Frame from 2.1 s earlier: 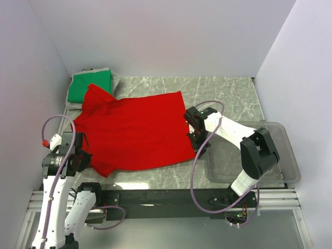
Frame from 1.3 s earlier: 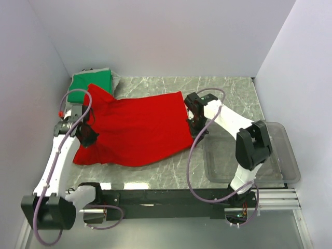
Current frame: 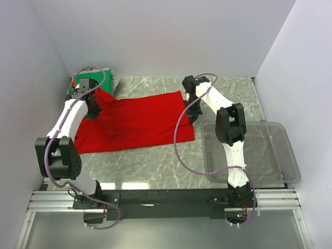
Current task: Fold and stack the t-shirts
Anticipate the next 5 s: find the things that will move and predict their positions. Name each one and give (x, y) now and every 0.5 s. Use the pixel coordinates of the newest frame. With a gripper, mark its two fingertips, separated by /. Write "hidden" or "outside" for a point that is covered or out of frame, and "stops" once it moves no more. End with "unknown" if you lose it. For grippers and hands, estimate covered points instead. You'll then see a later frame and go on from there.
red t-shirt: (132, 123) (132, 123) (132, 123) (132, 123) (132, 123) (132, 123) (132, 122) (134, 130) (136, 136) stops
robot's left gripper: (94, 117)/(94, 117) (89, 117)/(89, 117) (88, 118)/(88, 118) (91, 116)/(93, 115) (86, 123)/(97, 114) (88, 146)/(97, 134) (86, 146)/(93, 134) (86, 156)/(92, 142) (84, 159)/(90, 145) (97, 154)/(105, 143) (106, 153)/(112, 144)
robot's right gripper: (191, 124)/(191, 124) (191, 124)/(191, 124) (190, 122)/(190, 122) (188, 121)/(189, 120) (182, 114)/(191, 114) (172, 128)/(181, 128) (174, 134)/(182, 133) (179, 149)/(187, 149) (182, 159)/(190, 159) (179, 148)/(188, 148) (180, 149)/(189, 148)

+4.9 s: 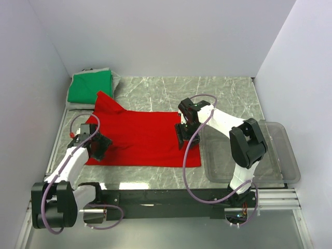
red t-shirt: (136, 136) (136, 136) (136, 136) (136, 136) (136, 136) (136, 136) (136, 136) (136, 137) (135, 140) (135, 149) (135, 153)
robot's left gripper: (105, 154)/(111, 144) (108, 149)/(112, 144) (110, 145)/(111, 143) (117, 135)/(117, 135) (125, 134)/(125, 134) (122, 132)/(131, 127) (110, 129)/(121, 121) (102, 141)/(110, 131) (100, 145)/(106, 132) (98, 156)/(103, 141) (97, 162)/(101, 146)
robot's right gripper: (180, 149)/(189, 148) (180, 149)/(189, 148) (180, 149)/(189, 148) (180, 149)/(189, 148) (180, 149)/(189, 148) (180, 148)/(189, 147) (171, 136)/(179, 135) (170, 145)/(178, 144) (169, 150)/(177, 149) (169, 158)/(177, 157) (171, 162)/(179, 160)

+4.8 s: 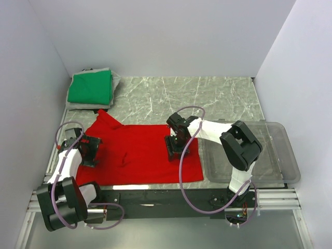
red t-shirt: (135, 153) (135, 155) (135, 154) (133, 156) (130, 157) stops
robot's left gripper: (98, 160)/(102, 144) (95, 150)/(100, 135) (105, 150)/(111, 136) (99, 154)/(103, 139) (96, 155)/(101, 139) (89, 149)/(95, 134) (87, 145)/(93, 131) (87, 144)/(94, 130) (88, 139)/(93, 127) (91, 119)/(94, 115) (94, 115)/(96, 113)
robot's right gripper: (170, 161)/(178, 159) (173, 157)/(182, 155) (174, 161)/(183, 159) (173, 163)/(182, 161) (168, 158)/(176, 156) (182, 131)/(192, 130) (183, 124)/(191, 123) (186, 127)/(191, 126) (188, 127)/(188, 127) stops

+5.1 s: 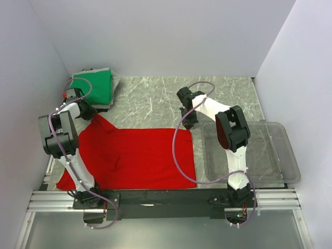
robot's left gripper: (94, 116)/(96, 114) (92, 117)/(95, 114) (94, 113)/(95, 112) (95, 114)/(95, 114) (94, 107)/(94, 107) (96, 115)/(97, 114) (93, 118)/(96, 115) (93, 114)/(95, 112) (94, 114)/(95, 112) (96, 113)/(96, 113) (95, 110)/(95, 110)
robot's right gripper: (188, 129)/(188, 129) (189, 129)/(189, 129) (189, 129)/(189, 129) (189, 126)/(189, 126) (188, 122)/(188, 122) (188, 121)/(188, 121) (188, 121)/(188, 121) (188, 123)/(188, 123) (189, 124)/(189, 124) (189, 124)/(189, 124) (188, 121)/(188, 121)

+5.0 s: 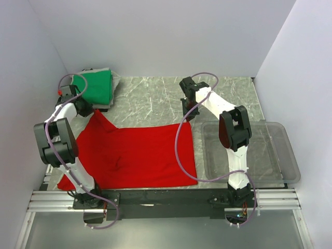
red t-shirt: (130, 155) (134, 149) (134, 149) (135, 152) (135, 156) (135, 159) stops
robot's left gripper: (94, 110)/(94, 110) (94, 104)/(94, 104) (91, 104)/(91, 104) (89, 125)/(89, 125) (85, 138)/(85, 138) (82, 146)/(82, 146) (83, 151)/(83, 151) (89, 150)/(89, 150) (92, 143)/(92, 143) (96, 148)/(96, 148) (95, 153)/(95, 153)
robot's right gripper: (188, 121)/(188, 121) (188, 111)/(188, 111) (190, 114)/(190, 114) (191, 117)/(191, 117) (193, 128)/(193, 128) (194, 136)/(194, 136) (190, 139)/(197, 137) (179, 141)/(186, 138) (138, 144)/(143, 141) (110, 163)/(115, 160) (111, 161)/(116, 158)

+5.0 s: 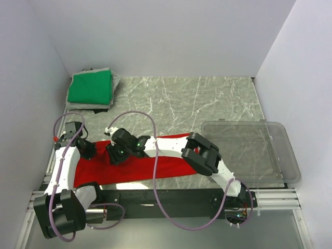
red t-shirt: (135, 160) (135, 160) (137, 157) (139, 149) (141, 141) stops
robot's left gripper: (95, 153)/(95, 153) (97, 156)/(97, 156) (99, 154)/(99, 154) (103, 145)/(103, 145) (111, 133)/(111, 133) (103, 134)/(103, 134) (100, 136)/(100, 136) (100, 137)/(100, 137) stops
robot's right gripper: (111, 162)/(116, 158) (141, 143)/(146, 141) (155, 145)/(161, 144) (157, 135)/(163, 134) (165, 123)/(171, 122) (146, 122)/(151, 120) (123, 138)/(128, 136) (119, 145)/(124, 143) (115, 146)/(120, 143) (120, 144)/(121, 143) (121, 143)/(121, 143)

